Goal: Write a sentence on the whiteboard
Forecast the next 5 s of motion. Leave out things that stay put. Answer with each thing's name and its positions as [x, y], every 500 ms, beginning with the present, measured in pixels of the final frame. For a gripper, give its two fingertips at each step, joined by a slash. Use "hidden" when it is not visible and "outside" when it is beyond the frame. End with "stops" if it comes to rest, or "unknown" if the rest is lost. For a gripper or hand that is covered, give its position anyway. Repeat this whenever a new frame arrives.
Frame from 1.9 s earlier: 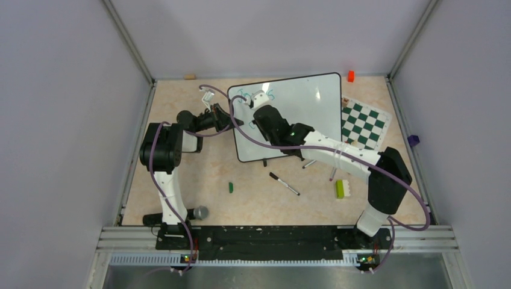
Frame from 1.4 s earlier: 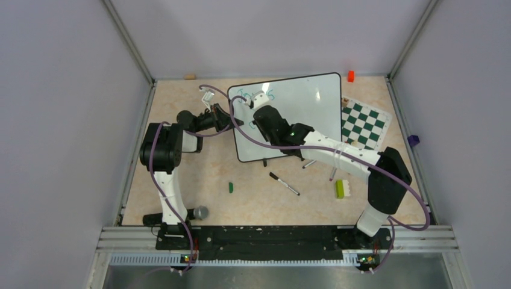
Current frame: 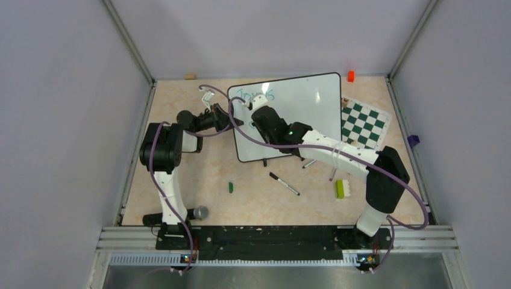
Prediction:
green marker: [256, 126] [256, 123] [258, 123] [261, 125] [264, 128] [267, 121] [267, 117] [267, 117] [269, 116] [271, 115] [270, 111]
robot's right gripper: [268, 128]/[270, 128] [268, 125]/[269, 125] [269, 124]/[270, 123] [274, 128]/[275, 128] [276, 131]/[277, 131] [279, 125]/[280, 124] [276, 121]/[277, 121] [277, 121]/[278, 121] [280, 120]/[282, 120] [281, 120]/[282, 120] [280, 115]/[281, 115]

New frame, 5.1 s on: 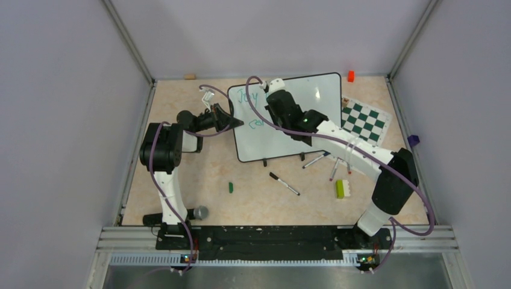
green marker: [270, 110] [270, 113] [273, 119] [274, 120] [274, 114] stops
robot's right gripper: [279, 115]/[280, 115] [278, 117]/[279, 117] [281, 128]/[282, 127] [283, 126]/[284, 126] [283, 121]/[284, 120] stops

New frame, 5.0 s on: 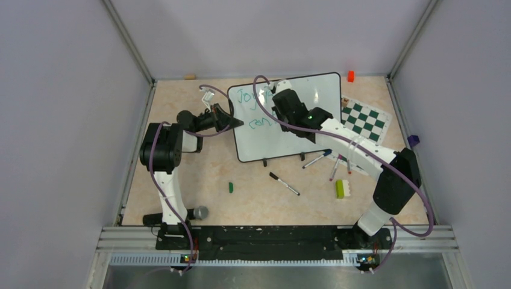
green marker: [276, 111] [276, 112] [275, 113] [275, 111] [276, 110] [277, 113] [281, 112] [291, 112] [299, 113] [299, 112] [294, 110]
robot's right gripper: [286, 120]/[287, 119] [284, 122]/[285, 121] [286, 124]/[287, 123] [288, 121]/[289, 121] [287, 119]/[288, 119] [289, 123]/[290, 123] [290, 123]/[291, 123] [297, 121]/[298, 121] [304, 119]/[306, 119] [302, 119]/[303, 119] [298, 119]/[299, 119]

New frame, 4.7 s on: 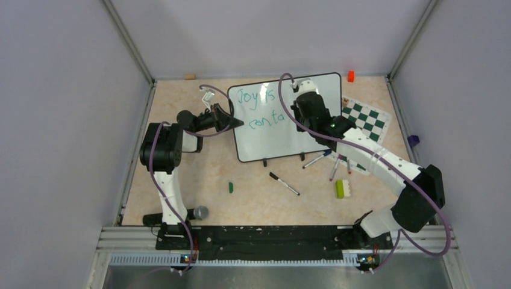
robot's right gripper: [300, 118]/[301, 118] [296, 119]/[297, 118] [295, 120]/[296, 119] [293, 120]/[294, 120] [296, 123]/[297, 123] [294, 118]/[295, 118] [296, 123]/[297, 123] [294, 129]/[296, 128] [292, 125]/[293, 125] [298, 115]/[299, 115] [298, 113]/[300, 113]

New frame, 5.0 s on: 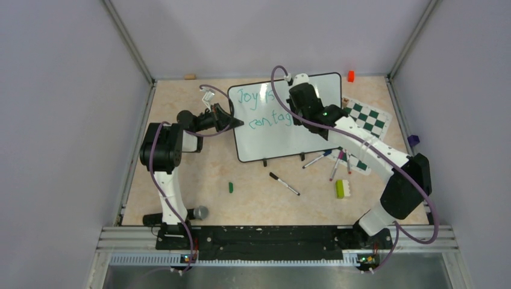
green marker: [291, 103] [291, 102] [291, 102] [293, 101] [292, 105] [291, 105] [291, 107] [292, 109] [297, 107] [302, 110] [303, 110]
robot's right gripper: [298, 113]/[299, 113] [297, 112]/[299, 111] [296, 112]/[298, 112] [297, 109]/[299, 109] [298, 115]/[299, 114] [298, 116]/[299, 116] [298, 117]/[299, 116] [298, 121]/[300, 121] [302, 117]/[303, 117] [307, 120]/[308, 120] [308, 119]/[309, 119]

